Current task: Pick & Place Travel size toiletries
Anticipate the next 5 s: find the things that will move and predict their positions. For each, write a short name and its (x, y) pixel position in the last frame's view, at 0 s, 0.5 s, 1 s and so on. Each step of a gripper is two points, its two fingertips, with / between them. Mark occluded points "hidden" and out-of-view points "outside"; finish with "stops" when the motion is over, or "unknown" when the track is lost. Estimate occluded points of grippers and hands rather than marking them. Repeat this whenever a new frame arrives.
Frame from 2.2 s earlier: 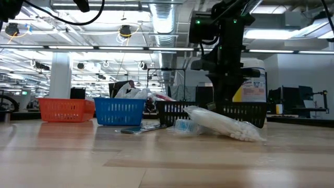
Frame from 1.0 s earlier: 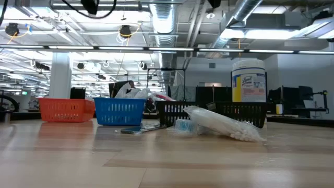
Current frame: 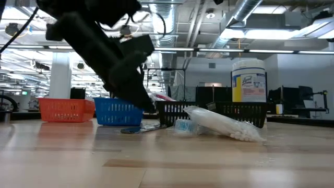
blue plastic basket: (120, 111) (120, 112) (112, 112) (108, 112) stops
flat blue and black packet: (142, 129) (140, 129) (121, 131) (114, 130) (112, 129) (112, 129) (112, 129) (112, 129) (112, 129) (109, 129) (95, 129)
bag of cotton swabs: (224, 124) (224, 124) (224, 124) (224, 124) (224, 124) (224, 124) (238, 124) (269, 125) (304, 126) (318, 127) (318, 127)
small clear plastic packet: (182, 128) (182, 128) (182, 128) (182, 128) (182, 128) (182, 128) (182, 128) (182, 128) (182, 128) (168, 129) (125, 128)
robot's left gripper: (153, 109)/(153, 109) (146, 121)/(146, 121) (117, 129)/(117, 129) (117, 102)/(117, 102) (105, 106)/(105, 106) (123, 61)/(123, 61) (143, 73)/(143, 73) (167, 80)/(167, 80) (182, 119)/(182, 119) (162, 134)/(162, 134) (109, 131)/(109, 131)
robot's right gripper: outside outside outside outside outside (212, 43)/(212, 43) (251, 151)/(251, 151) outside (268, 20)/(268, 20) (269, 27)/(269, 27) (268, 31)/(268, 31)

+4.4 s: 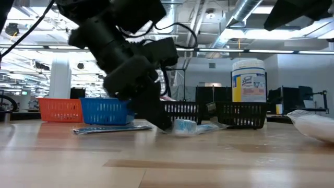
flat blue and black packet: (112, 129) (98, 129) (89, 129) (89, 129) (89, 129) (88, 128) (81, 127) (76, 127) stops
small clear plastic packet: (176, 129) (134, 128) (108, 127) (108, 127) (109, 127) (108, 126) (105, 120) (106, 70) (93, 61) (69, 99) (64, 109)
robot's left gripper: (167, 132)/(167, 132) (127, 137)/(127, 137) (101, 85)/(101, 85) (120, 102)/(127, 91) (117, 121)/(129, 109) (111, 128)/(120, 124) (111, 129)/(113, 128) (124, 43)/(124, 43) (93, 59)/(93, 59) (73, 98)/(73, 98) (70, 103)/(77, 103)
robot's right gripper: (266, 28)/(266, 28) (268, 29)/(268, 29) (258, 36)/(258, 36) (250, 41)/(250, 41) stops

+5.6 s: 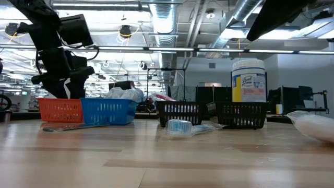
flat blue and black packet: (76, 127) (76, 127) (76, 127) (76, 127) (76, 127) (76, 127) (76, 127) (76, 127) (76, 127) (76, 127) (63, 130)
robot's left gripper: (69, 102)/(82, 102) (88, 79)/(97, 75) (109, 38)/(111, 24) (110, 30)/(109, 11) (121, 14)/outside (110, 8)/outside (102, 45)/(99, 35) (98, 72)/(98, 72) (93, 114)/(93, 114) (87, 123)/(87, 123) (72, 131)/(72, 131)
robot's right gripper: (249, 39)/(249, 39) (249, 39)/(249, 39) (249, 39)/(249, 39) (248, 38)/(248, 38) (249, 39)/(249, 39) (244, 41)/(244, 41) (244, 41)/(244, 41) (244, 41)/(244, 41) stops

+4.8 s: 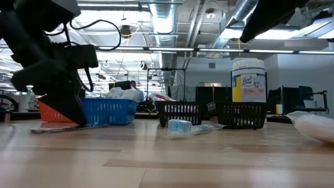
flat blue and black packet: (69, 128) (54, 132) (44, 134) (44, 134) (44, 134) (44, 134) (52, 133) (80, 131) (100, 130) (102, 130) (102, 130)
robot's left gripper: (79, 128)/(79, 128) (66, 129)/(66, 129) (60, 121)/(60, 121) (53, 99)/(53, 99) outside outside outside (30, 142)/(30, 142) (56, 128)/(56, 128) (70, 79)/(69, 79) (74, 73)/(74, 72)
robot's right gripper: (241, 41)/(241, 41) (220, 27)/(220, 27) (173, 51)/(173, 51) (130, 54)/(130, 54) (118, 46)/(118, 46) (117, 42)/(117, 42) (119, 44)/(119, 44) (120, 45)/(120, 45) (130, 61)/(130, 61) (132, 94)/(132, 95) (128, 89)/(129, 90)

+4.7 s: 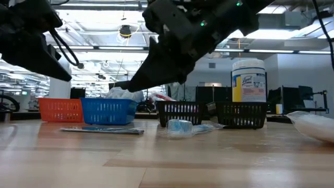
flat blue and black packet: (102, 130) (102, 130) (102, 130) (102, 130) (102, 130) (102, 130) (102, 130) (102, 130) (106, 130) (125, 130) (139, 130)
light blue razor in clear wrapper: (189, 128) (189, 128) (189, 128) (189, 128) (189, 128) (189, 128) (189, 128) (189, 128) (189, 128) (189, 128) (197, 129)
robot's left gripper: (70, 79)/(70, 79) (74, 72)/(74, 72) (75, 71)/(74, 71) (75, 71)/(75, 71) (75, 71)/(74, 71) (71, 90)/(71, 90) (80, 89)/(80, 89) (75, 88)/(75, 88) stops
robot's right gripper: (129, 90)/(129, 90) (134, 97)/(134, 97) (143, 106)/(143, 106) (143, 106)/(143, 106) (139, 103)/(139, 103) (128, 90)/(128, 90) (129, 89)/(129, 89) (96, 116)/(96, 116) (119, 131)/(119, 131) (148, 129)/(148, 129) (174, 115)/(174, 115)

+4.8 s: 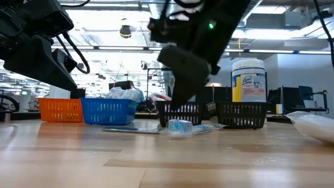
flat blue and black packet: (139, 130) (140, 130) (142, 131) (144, 131) (144, 131) (149, 131) (151, 131) (152, 132) stops
light blue razor in clear wrapper: (189, 128) (209, 129) (228, 129) (243, 129) stops
robot's left gripper: (74, 88)/(74, 88) (75, 87)/(75, 87) (74, 86)/(74, 86) (75, 85)/(75, 85) (75, 85)/(74, 85) (75, 84)/(75, 84) (80, 77)/(80, 76) (138, 95)/(130, 99) stops
robot's right gripper: (171, 107)/(171, 107) (180, 126)/(180, 126) (215, 134)/(215, 134) (200, 88)/(200, 88) (175, 121)/(175, 121) (179, 132)/(179, 132) (187, 139)/(187, 139) (183, 132)/(183, 132) (178, 121)/(178, 121) (191, 126)/(191, 126) (188, 128)/(188, 128)

